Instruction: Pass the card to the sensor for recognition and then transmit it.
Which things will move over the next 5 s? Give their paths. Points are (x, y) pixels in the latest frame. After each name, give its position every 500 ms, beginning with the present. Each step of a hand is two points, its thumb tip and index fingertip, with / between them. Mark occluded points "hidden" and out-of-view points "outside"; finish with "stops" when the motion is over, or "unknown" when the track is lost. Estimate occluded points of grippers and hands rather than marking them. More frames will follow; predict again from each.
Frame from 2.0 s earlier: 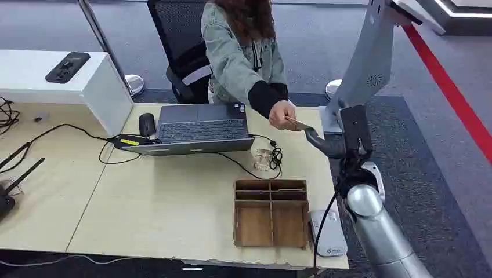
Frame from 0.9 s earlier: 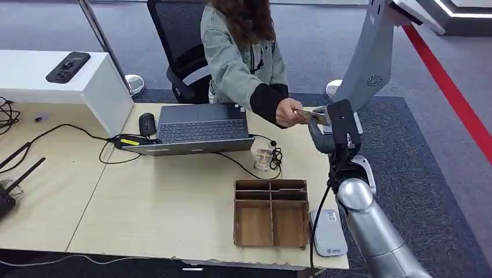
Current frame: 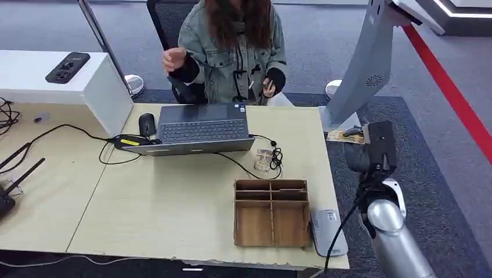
yellow card: (345, 137) (358, 168) (342, 191) (335, 205) (339, 209) (349, 191) (320, 160) (280, 128) (241, 96) hidden (265, 78)
robot hand: (347, 143)/(344, 134) (360, 175)/(357, 166) (342, 197)/(339, 189) (336, 210)/(332, 202) (342, 213)/(338, 206) (355, 196)/(350, 188) (324, 166)/(322, 156) (283, 134)/(284, 123) (241, 102)/(245, 90) (244, 101)/(264, 59) (298, 111)/(310, 63)
human hand on the left: (179, 53)/(166, 53) (164, 103)/(153, 111) (164, 105)/(155, 112) (170, 98)/(163, 104) (202, 72)/(196, 78) (216, 70)/(213, 78) (221, 76)/(218, 83) (225, 81)/(222, 87) (229, 86)/(225, 92) (256, 74)/(257, 80) (263, 79)/(261, 85)
human hand on the right: (266, 81)/(264, 91) (244, 92)/(248, 109) (239, 86)/(245, 103) (241, 83)/(246, 99) (246, 77)/(248, 85) outside outside outside outside outside (263, 86)/(258, 93)

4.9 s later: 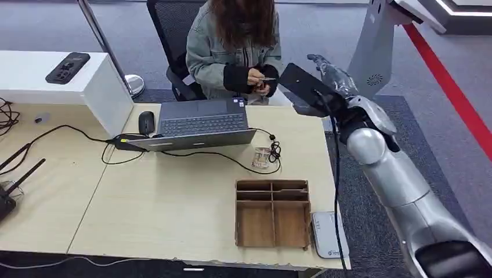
robot hand: (295, 108)/(309, 57) (307, 123)/(313, 86) (308, 145)/(311, 104) (310, 180)/(314, 137) (306, 193)/(307, 146) (295, 198)/(293, 152) (289, 203)/(288, 157) (290, 203)/(289, 157) (289, 203)/(290, 161) (288, 203)/(290, 164) (290, 205)/(292, 167)
human hand on the left: (263, 76)/(261, 81) (262, 93)/(263, 99) outside outside outside outside outside outside outside outside outside
human hand on the right: (263, 84)/(257, 91) (265, 94)/(263, 101) (266, 100)/(264, 105) (266, 100)/(264, 105) (266, 100)/(264, 105) (266, 100)/(264, 105) (267, 100)/(265, 105) (269, 99)/(272, 106) outside outside outside

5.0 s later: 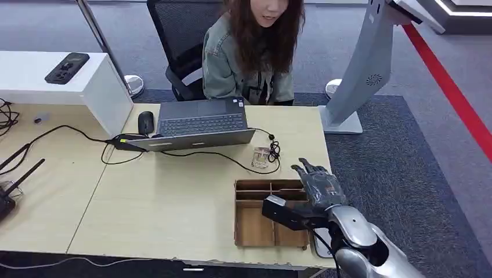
thin pale card: (291, 190) (291, 190) (291, 190) (291, 190) (291, 190) (291, 190) (291, 190) (291, 190) (290, 185) (298, 159) (310, 108)
robot hand: (290, 205)/(292, 167) (290, 205)/(292, 169) (290, 205)/(292, 169) (289, 204)/(290, 172) (289, 202)/(288, 176) (288, 201)/(285, 179) (287, 198)/(288, 183) (288, 194)/(286, 184) (289, 189)/(285, 180) (298, 161)/(293, 153) (313, 111)/(309, 102)
human hand on the left: outside outside outside outside outside outside (274, 78)/(271, 84) (280, 98)/(280, 105) (285, 134)/(284, 142) (294, 144)/(291, 152) (306, 103)/(303, 114)

